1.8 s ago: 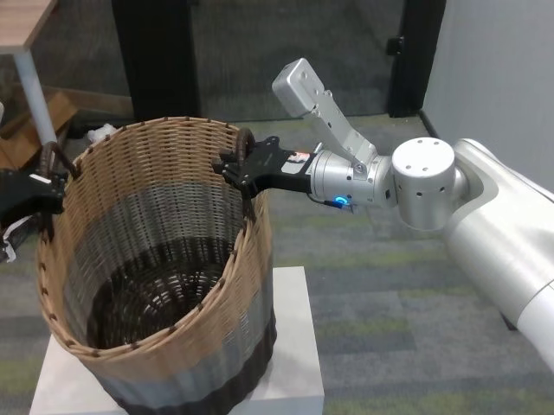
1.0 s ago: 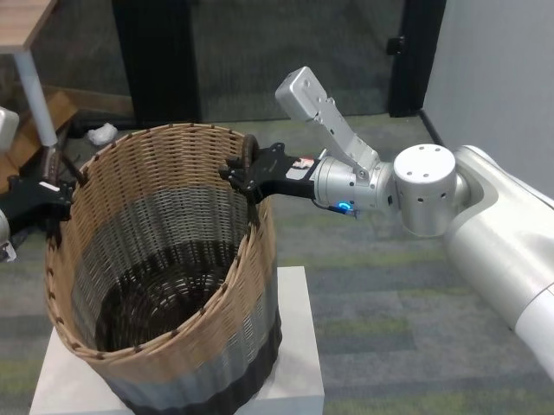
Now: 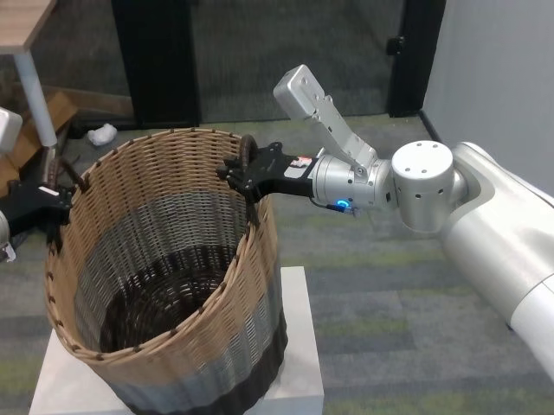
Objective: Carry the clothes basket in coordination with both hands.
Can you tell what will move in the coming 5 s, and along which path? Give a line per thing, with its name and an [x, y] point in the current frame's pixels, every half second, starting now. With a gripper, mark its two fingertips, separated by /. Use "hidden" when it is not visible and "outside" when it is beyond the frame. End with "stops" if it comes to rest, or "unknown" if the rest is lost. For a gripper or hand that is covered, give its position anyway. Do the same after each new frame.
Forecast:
woven clothes basket: [167, 271] [167, 271] [167, 271] [167, 270] [168, 270] [168, 270] [169, 274] [171, 274] [173, 272] [177, 278] [183, 279]
robot's left gripper: [69, 176]/[71, 177] [69, 175]/[71, 176] [69, 175]/[71, 176] [68, 174]/[73, 176] [63, 170]/[82, 178] [54, 166]/[92, 182] [46, 168]/[92, 187] [37, 156]/[85, 178] [33, 118]/[85, 143] [30, 100]/[83, 126] [28, 97]/[81, 124]
robot's right gripper: [215, 173]/[221, 166] [210, 177]/[223, 161] [205, 184]/[228, 156] [203, 187]/[231, 153] [203, 187]/[231, 153] [203, 187]/[231, 153] [203, 187]/[231, 153] [203, 187]/[231, 153] [203, 189]/[231, 155] [209, 214]/[233, 180] [231, 221]/[251, 187]

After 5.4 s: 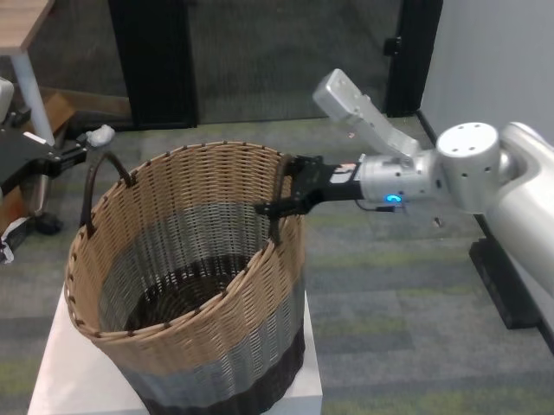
woven clothes basket: [188, 279] [194, 280] [200, 280] stops
robot's left gripper: [28, 98]/[81, 124] [27, 98]/[81, 125] [28, 98]/[81, 125] [28, 98]/[81, 125] [29, 99]/[82, 125] [29, 94]/[82, 121] [35, 55]/[92, 85] [53, 6]/[115, 43] outside/[142, 15] outside/[168, 25] [127, 15]/[185, 46]
robot's right gripper: [252, 213]/[274, 180] [273, 211]/[294, 180] [283, 209]/[305, 178] [289, 216]/[310, 186] [295, 203]/[317, 176] [295, 156]/[322, 131] [285, 87]/[323, 59] [271, 70]/[317, 39] [277, 80]/[324, 50] [284, 72]/[331, 43] [286, 66]/[333, 38]

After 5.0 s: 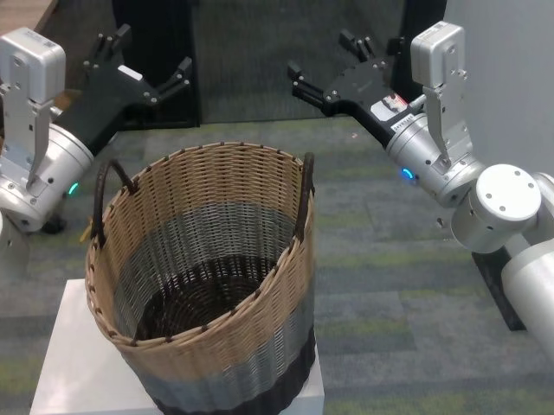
woven clothes basket: [201, 280] [201, 280] [201, 280] [186, 284] [122, 298] [57, 318] [17, 359] hidden hidden hidden hidden

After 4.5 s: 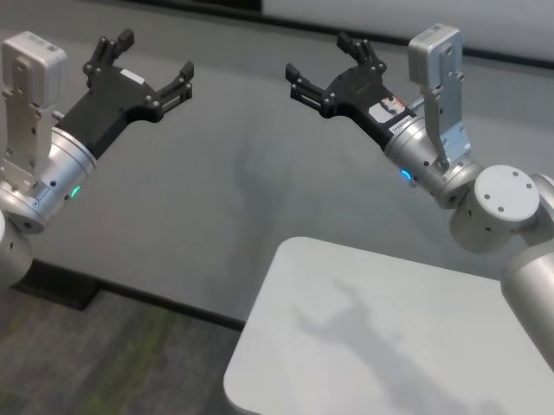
robot's left gripper: [130, 19]/[187, 51] [130, 19]/[188, 51] [130, 19]/[188, 51] [130, 19]/[188, 51] [130, 19]/[188, 51] [130, 19]/[188, 51] [130, 19]/[188, 51] [147, 28]/[203, 60] [170, 40]/[223, 75] stops
robot's right gripper: [285, 68]/[332, 40] [285, 68]/[332, 40] [285, 68]/[332, 40] [285, 68]/[332, 40] [285, 68]/[332, 40] [285, 68]/[332, 40] [285, 68]/[332, 40] [290, 73]/[337, 46] [293, 84]/[340, 58] stops

